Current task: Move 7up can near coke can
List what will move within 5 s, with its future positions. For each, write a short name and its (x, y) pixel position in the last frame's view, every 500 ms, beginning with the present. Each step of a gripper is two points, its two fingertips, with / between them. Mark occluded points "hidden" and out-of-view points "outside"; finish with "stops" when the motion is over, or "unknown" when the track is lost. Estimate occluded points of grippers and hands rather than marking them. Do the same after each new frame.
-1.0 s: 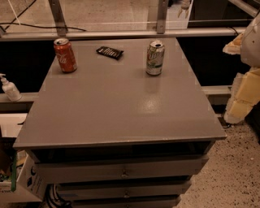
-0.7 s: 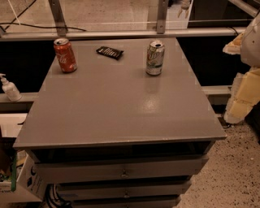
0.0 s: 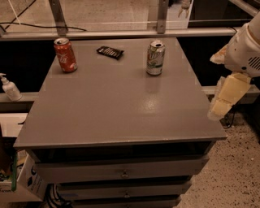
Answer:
7up can: (155, 58) (155, 58) (155, 58) (155, 58) (155, 58) (155, 58) (155, 58) (155, 58) (155, 58) (147, 59) (137, 57)
robot gripper with yellow fingers: (212, 117)/(211, 60) (191, 108)/(200, 61) (184, 106)/(196, 61) (180, 99)/(194, 53) (169, 86)/(188, 41) (157, 79)/(179, 42) (150, 75)/(169, 47) (144, 72)/(160, 51) (139, 68)/(151, 52) (138, 64)/(144, 54) (130, 61)/(136, 52)

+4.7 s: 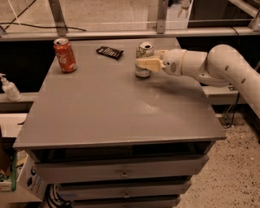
7up can: (144, 60) (134, 56) (121, 55) (106, 55) (91, 55) (80, 56) (74, 58) (72, 59) (76, 61) stops
robot gripper with yellow fingers: (137, 62)/(142, 55) (127, 60)/(132, 50) (113, 59)/(119, 48) (99, 59)/(105, 48) (84, 59)/(90, 48) (73, 60)/(79, 49) (66, 60)/(73, 50) (64, 62)/(72, 51) (68, 63)/(76, 53) (69, 68)/(79, 52) (75, 72)/(88, 49)

